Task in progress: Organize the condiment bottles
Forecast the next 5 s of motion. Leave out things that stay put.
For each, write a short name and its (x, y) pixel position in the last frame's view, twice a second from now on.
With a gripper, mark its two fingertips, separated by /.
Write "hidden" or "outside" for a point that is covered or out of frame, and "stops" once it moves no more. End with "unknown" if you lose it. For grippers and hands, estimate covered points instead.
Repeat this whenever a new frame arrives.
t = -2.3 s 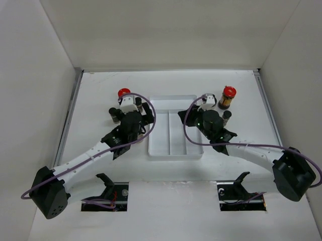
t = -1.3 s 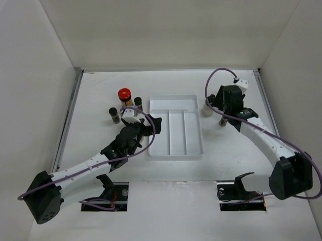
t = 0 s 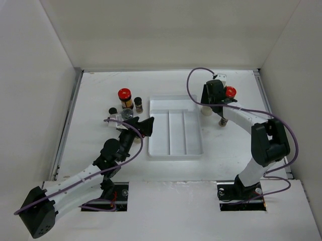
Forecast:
white powder bottle with black cap: (209, 105) (182, 98) (162, 97) stops
red-lidded sauce jar: (227, 97) (227, 97) (227, 97) (227, 97) hidden hidden (227, 97) (225, 94) (187, 89) (178, 95) (177, 98)
robot's left gripper: (138, 116)/(153, 117) (130, 116)/(144, 115) stops
robot's right gripper: (205, 99)/(216, 100) (175, 86)/(186, 85) (158, 94)/(168, 92) (155, 94)/(168, 92) (220, 83)/(231, 88) (222, 93)/(237, 98) (222, 92)/(234, 96) (221, 89)/(234, 93) (180, 83)/(192, 84) (173, 90)/(184, 90) (171, 90)/(185, 89)

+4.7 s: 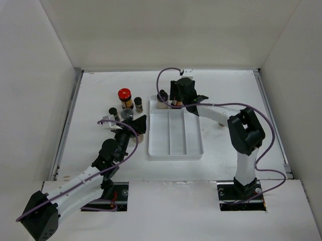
small black-capped spice shaker: (225, 118) hidden (225, 118) (225, 118) (218, 109) (203, 97) (192, 100) (189, 101) stops
robot's left gripper: (130, 117)/(145, 115) (130, 117)/(145, 115) (130, 117)/(144, 114) (130, 117)/(144, 115) (131, 117)/(145, 115) (131, 117)/(145, 115) (131, 117)/(145, 115) (130, 116)/(144, 114) (130, 117)/(144, 114) (126, 107)/(142, 102) (127, 125)/(145, 123)
robot's right gripper: (172, 92)/(184, 92) (176, 87)/(190, 88) (221, 106)/(235, 112) (221, 113)/(232, 118) (225, 108)/(232, 112) (199, 84)/(206, 85) (189, 92)/(196, 93) (185, 95)/(196, 97) (191, 85)/(203, 88) (195, 109)/(199, 110) (187, 114)/(198, 116)

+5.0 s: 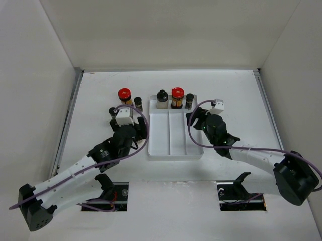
brown powder bottle with black cap: (137, 134) hidden hidden hidden hidden (178, 113) stops
robot's left gripper: (128, 126)/(146, 125) (127, 129)/(143, 128) (130, 127)/(144, 126) (132, 128)/(143, 127) (151, 106)/(163, 106) (172, 105)/(183, 106) (171, 107)/(185, 109) (145, 100)/(163, 99) (120, 113)/(137, 110) (121, 114)/(135, 111) (123, 114)/(135, 112)
robot's right gripper: (187, 114)/(197, 116) (186, 114)/(197, 116) (187, 114)/(197, 116) (187, 114)/(197, 116) (205, 113)/(206, 114) (208, 113)/(211, 115) (207, 112)/(213, 116) (206, 112)/(213, 116) (204, 111)/(213, 117) stops

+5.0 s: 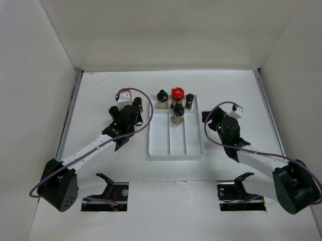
red-lidded sauce jar: (126, 99) (126, 99) (126, 99) (126, 99) (126, 99) hidden (126, 99) (126, 99) (125, 97) (126, 90) (150, 100)
robot's left gripper: (123, 114)/(135, 112) (156, 111)/(168, 112) (170, 113)/(182, 115) (172, 115)/(187, 119) (152, 101)/(168, 101) (119, 96)/(136, 90) (118, 95)/(133, 90) (120, 98)/(132, 94) (119, 97)/(131, 93) (115, 85)/(127, 81) (143, 89)/(157, 89)

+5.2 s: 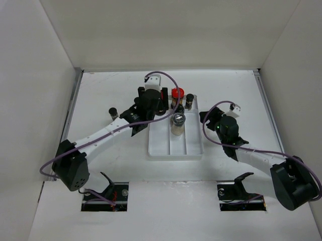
red-lidded sauce jar: (158, 103) (160, 110) stops
robot's left gripper: (151, 97)/(165, 98) (155, 104)/(167, 105) (155, 106)/(167, 107) (144, 97)/(159, 96) (131, 99)/(144, 97) (134, 99)/(142, 98) (135, 100)/(141, 98) (135, 99)/(143, 97) (151, 115)/(159, 115) (158, 120)/(166, 120) (156, 121)/(166, 122)

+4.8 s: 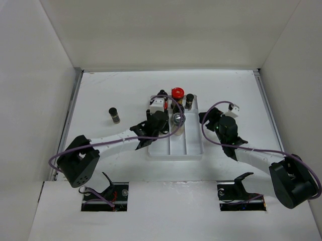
small black-capped spice shaker: (114, 115) (114, 115) hidden hidden hidden hidden hidden hidden hidden (159, 140) (159, 140)
robot's left gripper: (158, 121)/(165, 121) (151, 119)/(165, 120) (118, 115)/(132, 110) (108, 114)/(121, 109) (109, 114)/(117, 110) (113, 112)/(120, 109) (138, 120)/(145, 119) (151, 130)/(159, 131) (156, 134)/(163, 136) (151, 135)/(166, 138) (131, 120)/(150, 119)

